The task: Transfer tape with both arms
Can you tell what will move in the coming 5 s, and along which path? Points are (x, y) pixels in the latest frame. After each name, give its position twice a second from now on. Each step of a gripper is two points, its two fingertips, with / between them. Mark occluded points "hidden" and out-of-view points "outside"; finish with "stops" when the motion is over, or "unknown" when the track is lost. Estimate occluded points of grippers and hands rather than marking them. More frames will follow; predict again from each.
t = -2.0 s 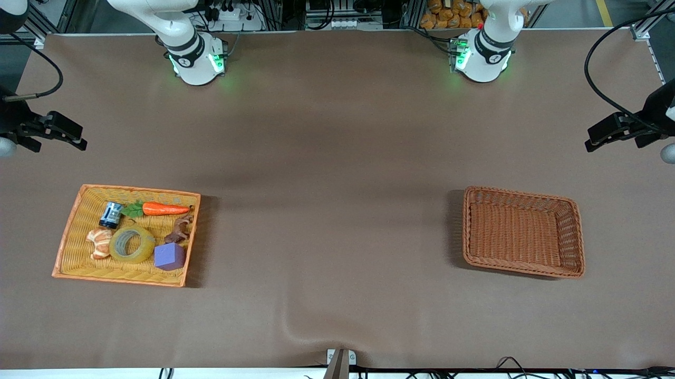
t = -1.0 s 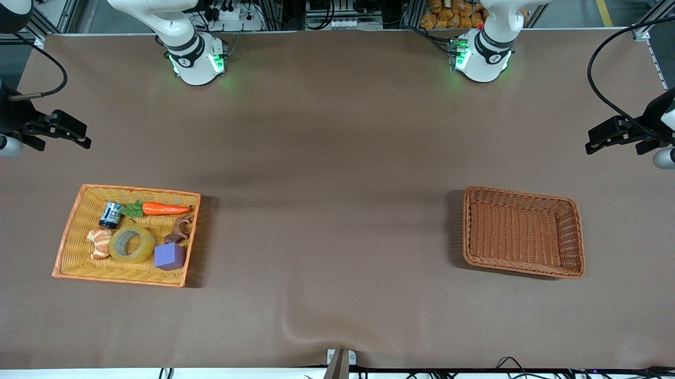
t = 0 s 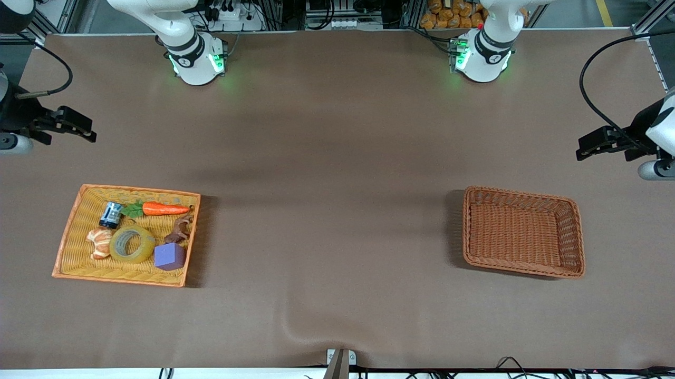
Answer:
robot's left gripper: (580, 157)/(624, 157) (578, 158)/(622, 158) (573, 160)/(617, 160) (569, 169)/(612, 170) (569, 170)/(612, 171) (569, 170)/(612, 171) (568, 170)/(612, 171) (558, 174)/(600, 176) (547, 176)/(588, 179) stops
robot's right gripper: (52, 141)/(94, 139) (71, 129)/(109, 126) (89, 145)/(124, 144) (101, 168)/(135, 167) (110, 211)/(142, 209) (115, 232)/(142, 224) (130, 245)/(157, 235) (127, 239)/(154, 230) (121, 248)/(148, 236) (122, 252)/(146, 240) (133, 248)/(140, 245)

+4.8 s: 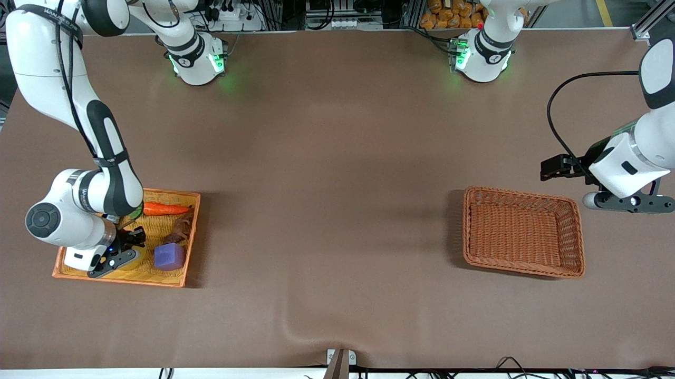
yellow tape roll: (132, 248) (134, 254) (185, 246) (237, 237) (285, 224) (329, 204) (345, 195) stops
robot's left gripper: (544, 177)/(585, 180) (542, 177)/(583, 180) (544, 180)/(586, 183) (508, 189)/(547, 188) (500, 190)/(540, 188) (500, 187)/(539, 184) (487, 195)/(523, 193) (432, 194)/(466, 191) (363, 190)/(393, 185) (354, 186)/(378, 182) (351, 186)/(368, 184)
robot's right gripper: (131, 249)/(141, 244) (139, 249)/(145, 245) (149, 251)/(156, 247) (226, 241)/(231, 235) (299, 208)/(303, 202) (336, 193)/(339, 188) (349, 186)/(361, 173) (296, 221)/(322, 205) (184, 238)/(216, 228) (108, 186)/(145, 179) (62, 161)/(100, 158)

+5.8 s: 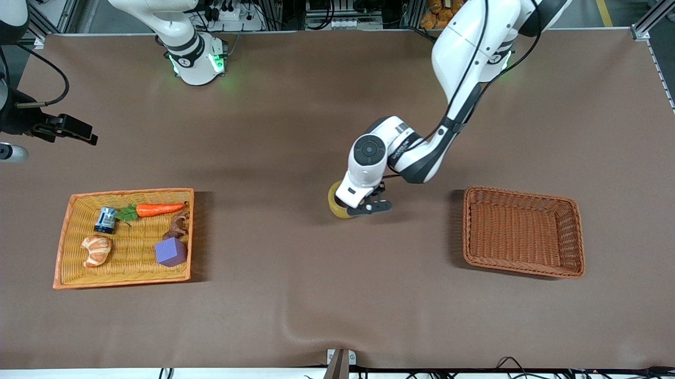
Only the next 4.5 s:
yellow tape roll: (346, 199) (430, 212) (514, 224) (552, 229) (539, 229) (525, 229) stops
robot's left gripper: (358, 198)/(364, 197) (427, 216)/(434, 213) (532, 224)/(540, 221) (571, 228)/(578, 227) (553, 229)/(560, 228) (530, 232)/(544, 231) (559, 231)/(595, 228) (599, 195)/(645, 190) (593, 155)/(639, 151) (593, 148)/(639, 144)
robot's right gripper: (57, 139)/(95, 141) (53, 139)/(93, 141) (49, 139)/(91, 140) (32, 137)/(77, 139) (44, 140)/(86, 141) (33, 140)/(74, 141) (33, 140)/(74, 141) (33, 140)/(74, 141) (34, 140)/(77, 142) (28, 142)/(73, 139)

